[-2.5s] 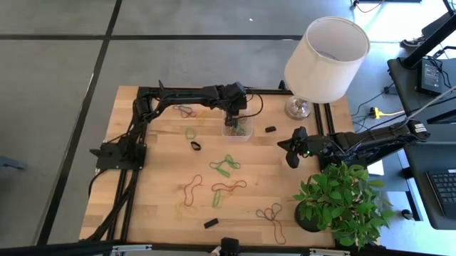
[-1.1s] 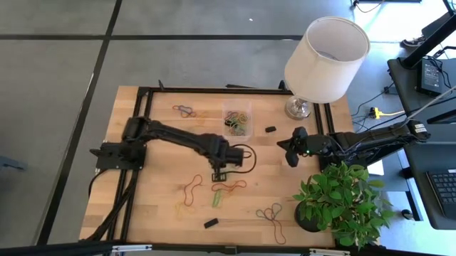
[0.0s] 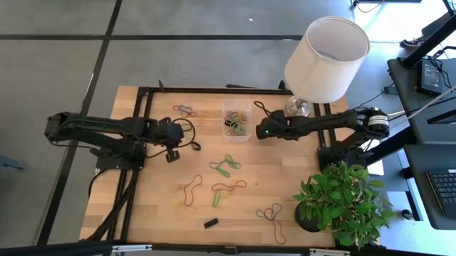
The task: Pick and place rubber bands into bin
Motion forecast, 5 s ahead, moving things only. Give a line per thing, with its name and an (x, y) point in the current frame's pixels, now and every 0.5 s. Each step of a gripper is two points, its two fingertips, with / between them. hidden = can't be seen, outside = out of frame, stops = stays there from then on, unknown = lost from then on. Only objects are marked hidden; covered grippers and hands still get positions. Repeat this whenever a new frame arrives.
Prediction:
robot's left gripper: (181, 142)/(181, 142) (182, 137)/(182, 138) (183, 138)/(183, 138) (183, 138)/(183, 138) (186, 137)/(186, 137) (186, 139)/(186, 139) (186, 138)/(186, 138) (186, 138)/(186, 138) (190, 138)/(190, 138) (191, 132)/(191, 133) (191, 110)/(191, 111)
robot's right gripper: (270, 127)/(273, 127) (267, 129)/(274, 129) (268, 134)/(268, 134) (262, 126)/(262, 126) (237, 113)/(237, 113) (237, 116)/(237, 116) (237, 120)/(242, 116) (250, 120)/(253, 118) (273, 144)/(274, 142) (282, 154)/(283, 152) (280, 150)/(281, 148)

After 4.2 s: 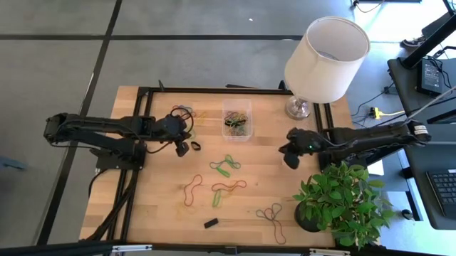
blue rubber band: (185, 110) hidden hidden hidden hidden (219, 117) (234, 120) (234, 121) hidden (234, 121) (234, 121)
robot's left gripper: (191, 136)/(191, 136) (192, 122)/(192, 122) (188, 106)/(190, 109) (184, 106)/(186, 110) (186, 105)/(186, 105) (222, 105)/(222, 105) (239, 111)/(239, 111) (235, 114)/(236, 115) (229, 113)/(232, 117) (223, 125)/(223, 125) (195, 144)/(195, 144)
robot's right gripper: (279, 151)/(280, 150) (281, 153)/(282, 152) (280, 148)/(281, 146) (280, 145)/(282, 143) (281, 142)/(282, 141) (277, 141)/(278, 139) (275, 141)/(276, 140) (276, 142)/(277, 140) (276, 142)/(277, 140) (274, 141)/(275, 139) (258, 143)/(258, 143)

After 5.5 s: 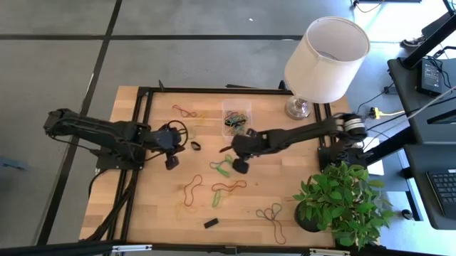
robot's right gripper: (236, 153)/(236, 152) (230, 157)/(233, 154) (230, 162)/(233, 158) (234, 165)/(234, 164) (233, 158)/(233, 158) (232, 161)/(232, 161) (228, 140)/(228, 140) (232, 112)/(232, 112) (236, 124)/(236, 124) (235, 129)/(236, 127) (235, 126)/(238, 122)

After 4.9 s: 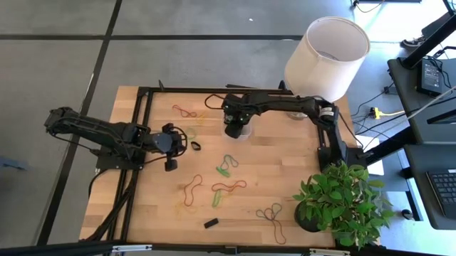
robot's left gripper: (186, 149)/(187, 149) (186, 149)/(186, 149) (186, 152)/(186, 152) (187, 152)/(187, 153) (199, 154)/(199, 157) (197, 148)/(198, 154) (205, 148)/(205, 148) (227, 118)/(227, 119) (236, 111)/(236, 111) (231, 111)/(231, 111) (230, 110)/(232, 113)
robot's right gripper: (235, 127)/(238, 123) (234, 122)/(237, 118) (233, 124)/(234, 124) (244, 140)/(245, 139) (275, 157)/(275, 157) (279, 160)/(279, 160) (279, 160)/(279, 160) (277, 159)/(277, 159) (277, 156)/(277, 156) (276, 151)/(276, 151) (276, 151)/(276, 150)

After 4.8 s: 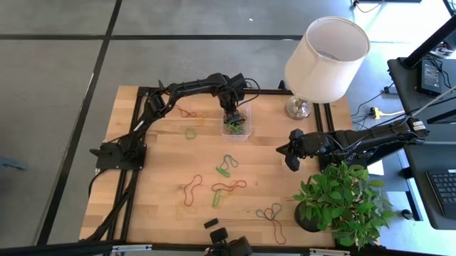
red rubber band: (276, 226) (276, 226) (276, 226) (276, 226) (276, 226) (276, 226) (276, 226) (276, 226) (275, 222) (273, 216) (268, 204)
robot's left gripper: (231, 111)/(232, 112) (229, 108)/(231, 110) (235, 122)/(235, 123) (228, 152)/(228, 152) (209, 161)/(209, 161) (192, 166)/(192, 166) (190, 171)/(190, 171) stops
robot's right gripper: (276, 151)/(276, 150) (276, 151)/(276, 150) (276, 151)/(276, 150) (276, 152)/(276, 152) (266, 168)/(266, 168) (262, 188)/(261, 188) (270, 206)/(267, 204) (269, 212)/(264, 208) (270, 213)/(267, 211) (265, 210)/(265, 209) (248, 203)/(248, 203)

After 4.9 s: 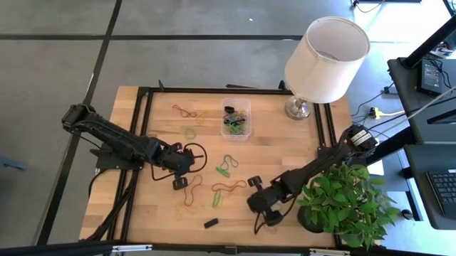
red rubber band: (271, 210) (252, 180) (233, 150) (239, 123) hidden hidden hidden (239, 124) stops
robot's left gripper: (189, 171)/(189, 171) (190, 169)/(190, 169) (193, 157)/(193, 157) (193, 139)/(193, 139) (192, 135)/(192, 135) (192, 135)/(192, 135) (192, 137)/(192, 137) (192, 133)/(192, 134) (191, 128)/(192, 132) (193, 135)/(194, 137) (192, 133)/(193, 137)
robot's right gripper: (253, 206)/(253, 206) (240, 177)/(240, 177) (232, 146)/(232, 146) (238, 111)/(238, 111) (237, 121)/(237, 121) (238, 125)/(239, 123) (238, 128)/(241, 124) (254, 127)/(256, 124) (268, 141)/(269, 139) stops

